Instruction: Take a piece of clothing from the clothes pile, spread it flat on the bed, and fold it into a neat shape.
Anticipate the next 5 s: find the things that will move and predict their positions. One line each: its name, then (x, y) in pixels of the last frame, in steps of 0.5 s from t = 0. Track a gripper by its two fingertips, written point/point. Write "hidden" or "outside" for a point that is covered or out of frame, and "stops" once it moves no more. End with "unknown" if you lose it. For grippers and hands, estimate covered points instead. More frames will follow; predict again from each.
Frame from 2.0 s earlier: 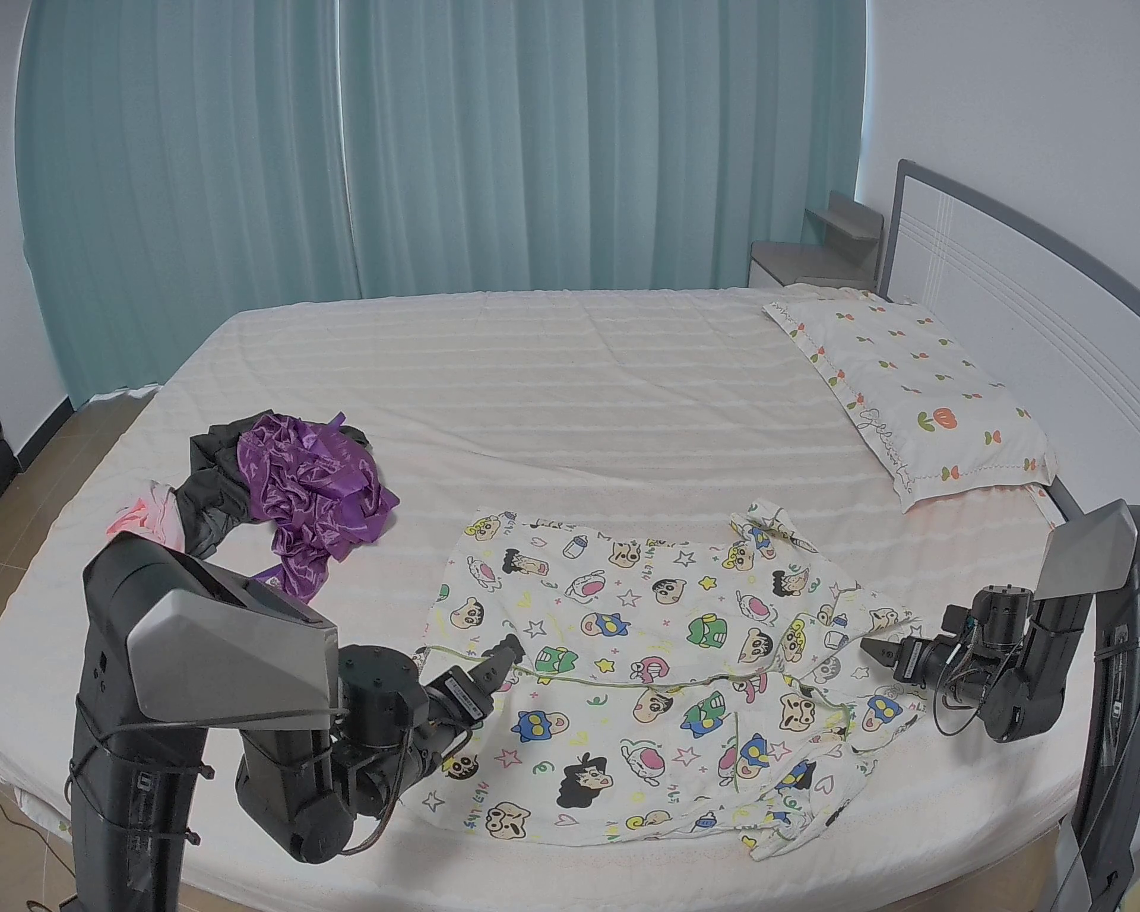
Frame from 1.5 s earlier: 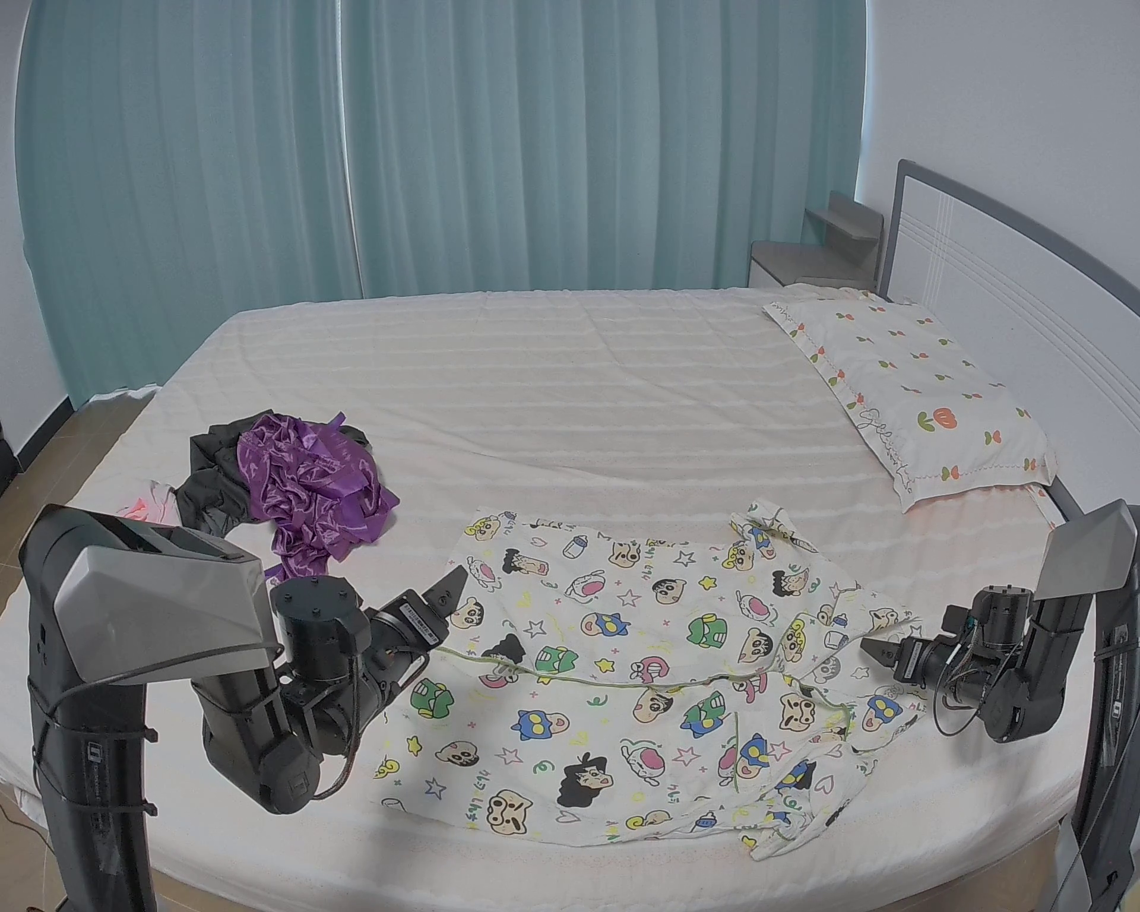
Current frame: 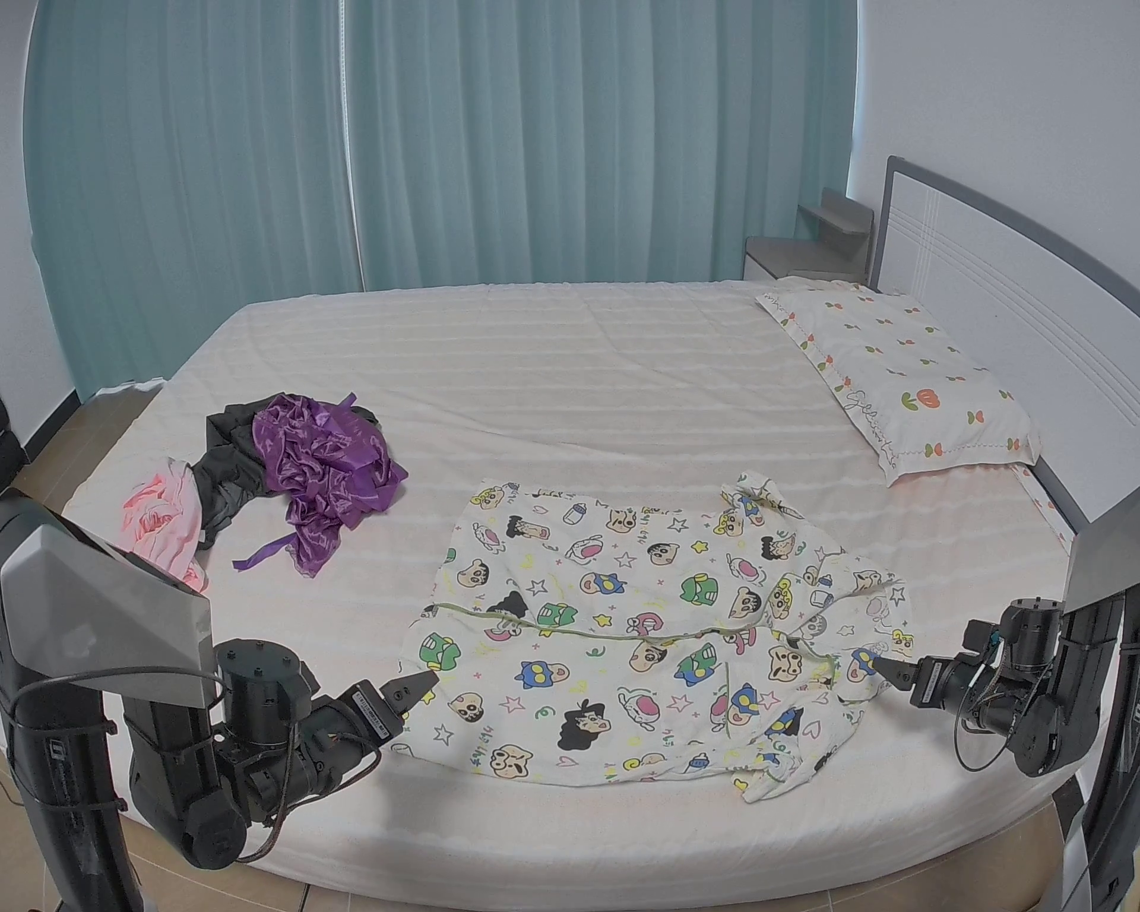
white cartoon-print shirt: (645, 641) (645, 635) (645, 628) (645, 625) (645, 625) (645, 624) (649, 620) (655, 619) (659, 623) stops
robot's left gripper: (372, 719)/(429, 677) (378, 728)/(436, 688) (380, 735)/(440, 696) stops
robot's right gripper: (878, 659)/(931, 665) (820, 736)/(878, 727) (778, 753)/(839, 739) (756, 739)/(823, 717) (730, 764)/(797, 735) (777, 742)/(780, 741) (799, 732)/(803, 731) (806, 737)/(810, 735) (774, 743)/(786, 735) (772, 782)/(843, 739) (797, 777)/(861, 756)

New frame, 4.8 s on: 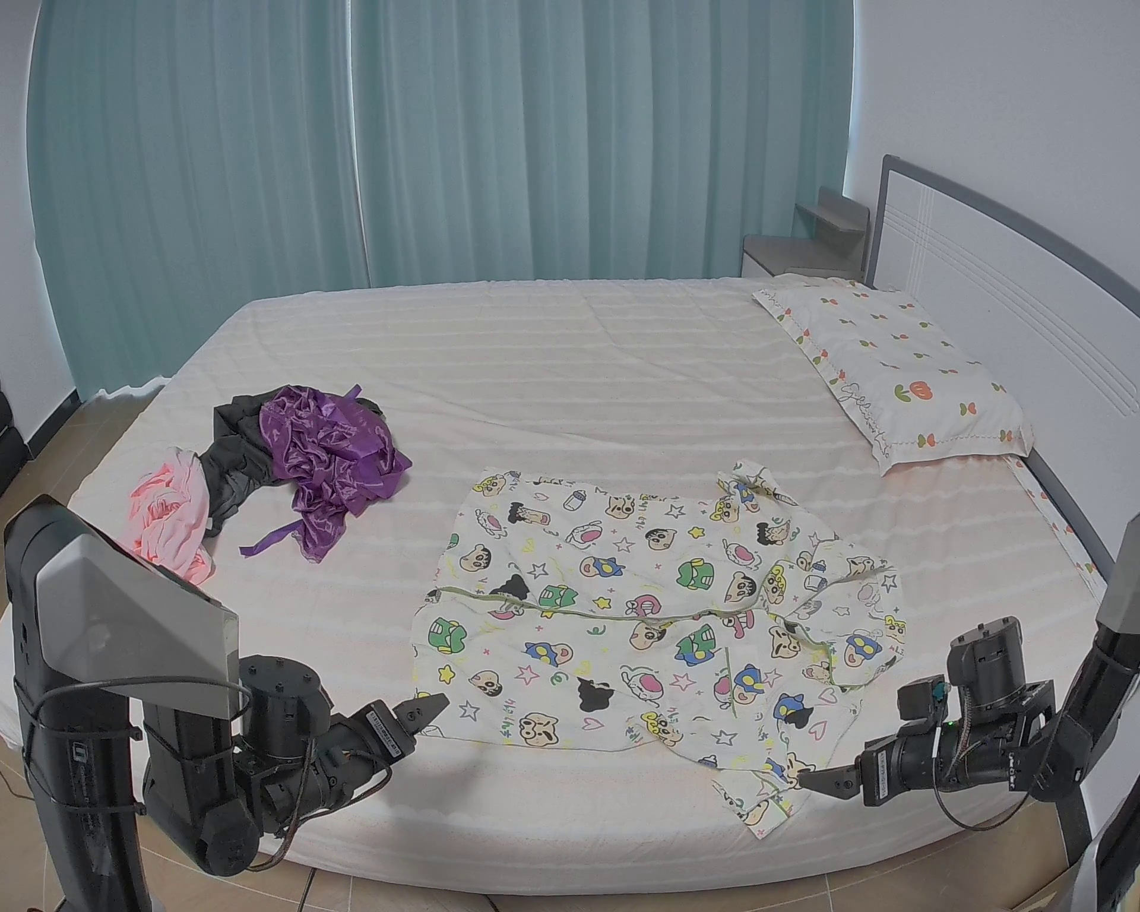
white cartoon-print shirt: (659, 627) (659, 627) (659, 627) (659, 627) (662, 628) (665, 629) (666, 631) (666, 631) (665, 626) (664, 612) (664, 597)
robot's right gripper: (803, 776)/(867, 748) (771, 751)/(833, 742) (784, 755)/(846, 754) (812, 747)/(821, 747) (826, 747)/(828, 747) (861, 748)/(863, 748) (881, 746)/(884, 745) (835, 812)/(885, 781) (806, 851)/(861, 811) (787, 819)/(845, 787) (773, 806)/(836, 781)

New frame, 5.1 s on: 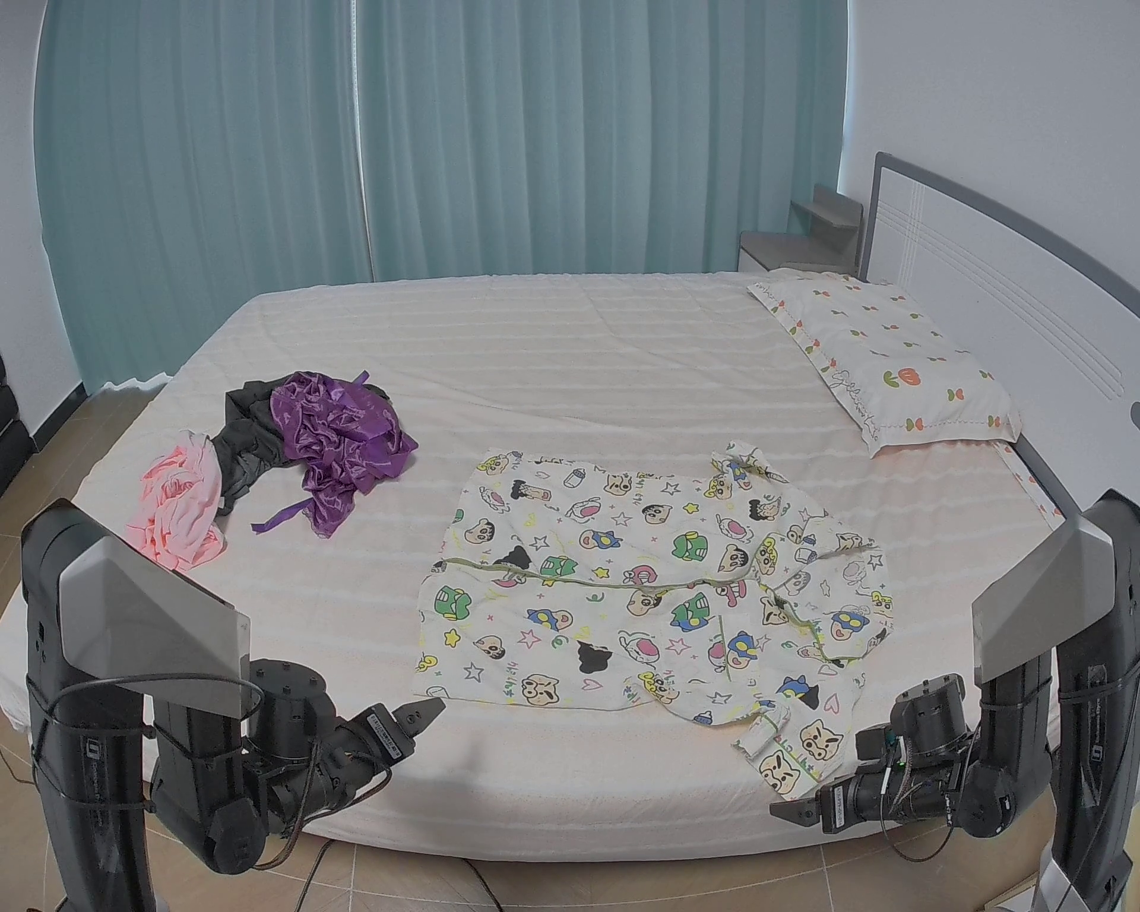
robot's right gripper: (776, 805)/(839, 782) (787, 802)/(849, 776) (795, 798)/(855, 767) (785, 775)/(845, 753) (795, 775)/(846, 761) (828, 777)/(831, 776) (852, 794)/(854, 793) (861, 792)/(864, 791) (822, 813)/(864, 792) (791, 814)/(850, 784) (807, 793)/(825, 784)

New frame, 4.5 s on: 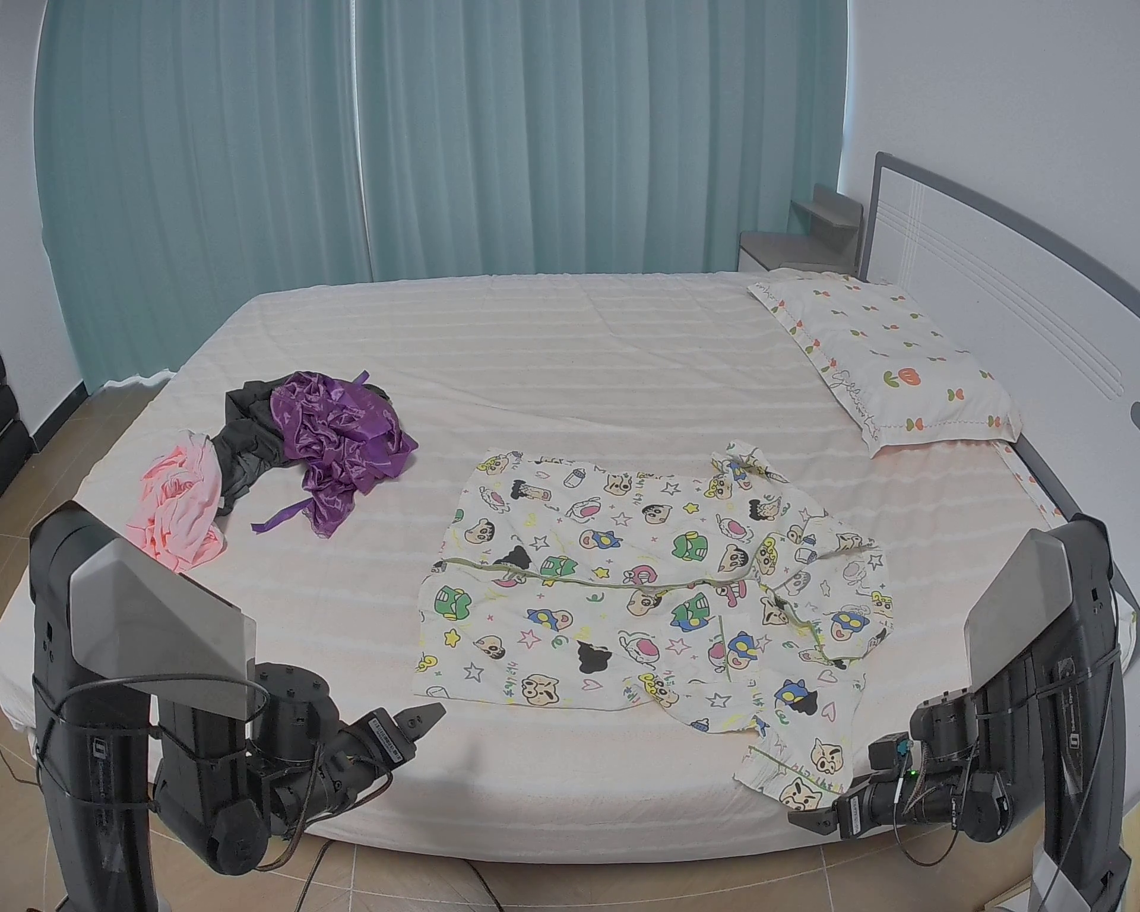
white cartoon-print shirt: (666, 600) (668, 601) (670, 603) (672, 604) (672, 604) (672, 604) (670, 611) (667, 622) (664, 633) (661, 647) (661, 649)
robot's left gripper: (377, 746)/(437, 709) (377, 747)/(437, 710) (377, 747)/(437, 710) (375, 699)/(440, 671) (388, 685)/(458, 666) (426, 684)/(488, 674) (440, 695)/(443, 695) (423, 718)/(426, 718) (410, 751)/(413, 751) (403, 777)/(406, 777) (403, 771)/(407, 771)
robot's right gripper: (791, 814)/(850, 784) (807, 793)/(825, 784) (827, 795)/(830, 794) (852, 787)/(854, 786) (856, 785)/(858, 784) (854, 786)/(856, 785) (854, 786)/(856, 784) (860, 798)/(863, 797) (865, 816)/(868, 815) (872, 835)/(874, 833) (878, 826)/(880, 824)

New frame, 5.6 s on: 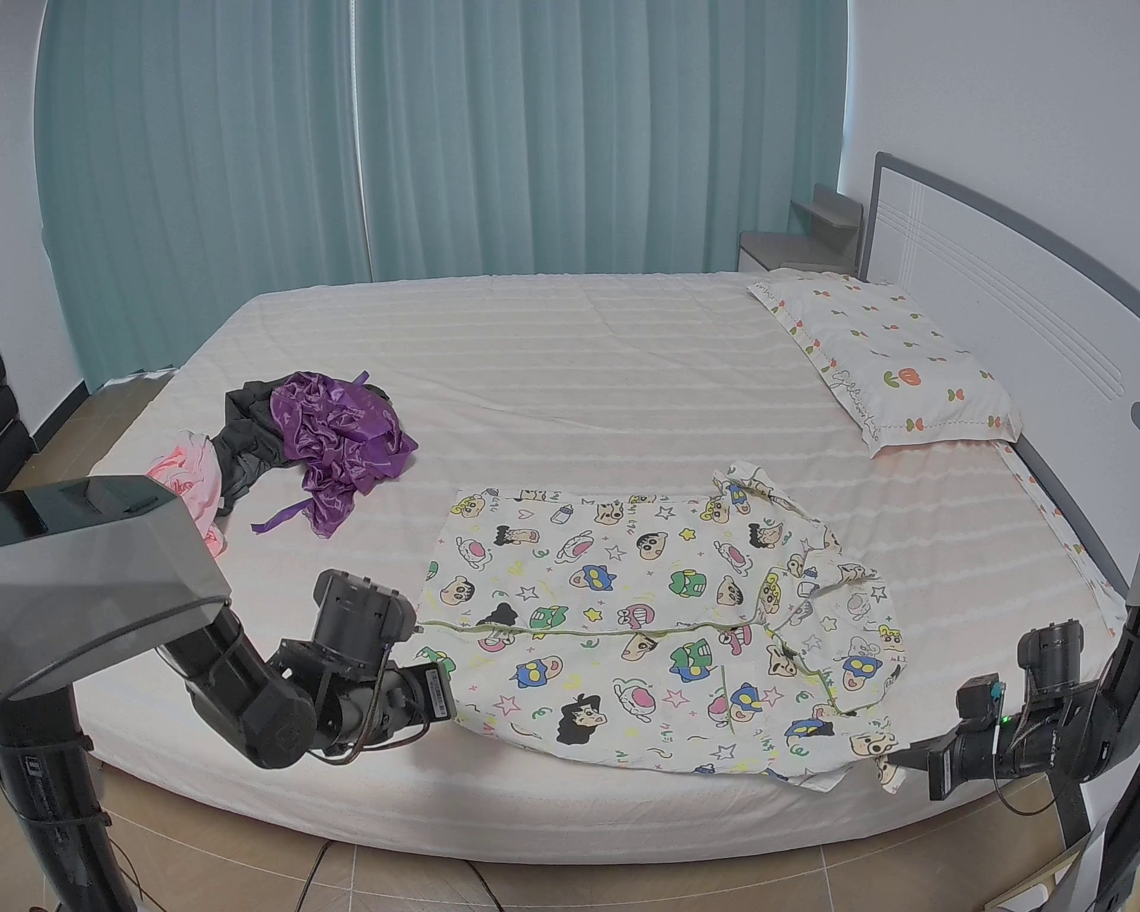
white cartoon-print shirt: (663, 638) (661, 617) (659, 607) (656, 602) stops
robot's left gripper: (430, 688)/(433, 687) (432, 633)/(436, 632) (435, 612)/(438, 611) (441, 602)/(444, 601) (445, 604)/(448, 603) (422, 622)/(474, 589) (389, 619)/(446, 571) (375, 645)/(421, 584) (380, 680)/(423, 621) stops
robot's right gripper: (891, 750)/(894, 748) (892, 670)/(894, 669) (882, 620)/(884, 619) (872, 581)/(874, 581) (861, 575)/(863, 575) (832, 573)/(863, 580) (853, 550)/(894, 586) (824, 564)/(864, 613) (813, 598)/(854, 645) (808, 609)/(852, 653) (819, 622)/(836, 638)

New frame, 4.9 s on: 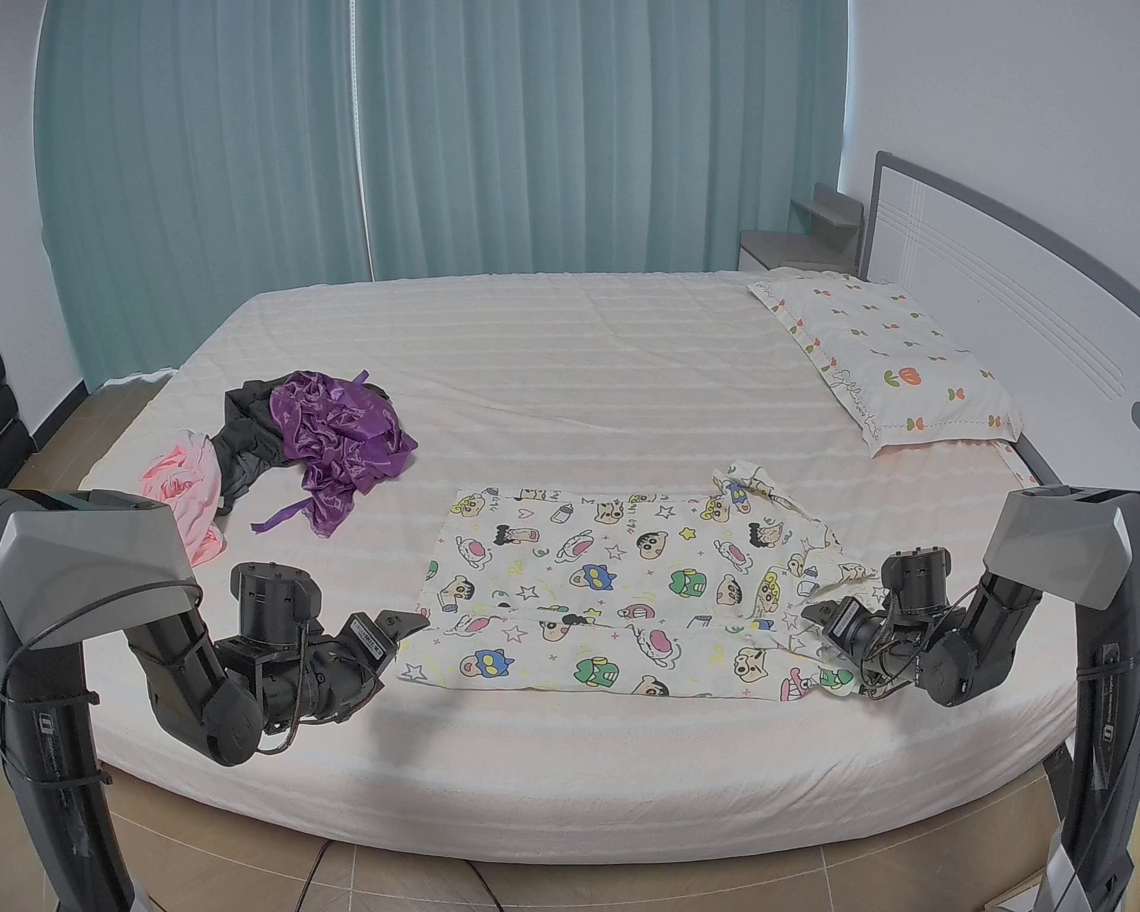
robot's right gripper: (809, 614)/(845, 647) (832, 629)/(834, 630) (833, 605)/(835, 607) (830, 619)/(832, 621) (806, 641)/(845, 660) (781, 604)/(843, 643) (712, 610)/(774, 648) (756, 609)/(825, 639) (811, 656)/(883, 672) (791, 653)/(865, 667) (715, 634)/(779, 668)

